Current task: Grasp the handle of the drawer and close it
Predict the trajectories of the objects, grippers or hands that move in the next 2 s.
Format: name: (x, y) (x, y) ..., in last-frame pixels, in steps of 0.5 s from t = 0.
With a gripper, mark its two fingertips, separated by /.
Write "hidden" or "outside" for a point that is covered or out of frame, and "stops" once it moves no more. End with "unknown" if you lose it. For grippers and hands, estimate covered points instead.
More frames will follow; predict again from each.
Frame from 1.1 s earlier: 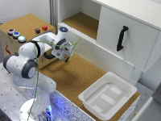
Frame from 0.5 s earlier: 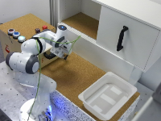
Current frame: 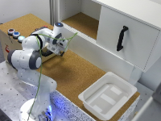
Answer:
wooden drawer with black handle: (42, 52) (39, 49) (36, 47) stops
gripper: (57, 50)/(57, 50) (52, 47)/(52, 47) (47, 44)/(47, 44) (47, 43)/(47, 43) (48, 42)/(48, 42)

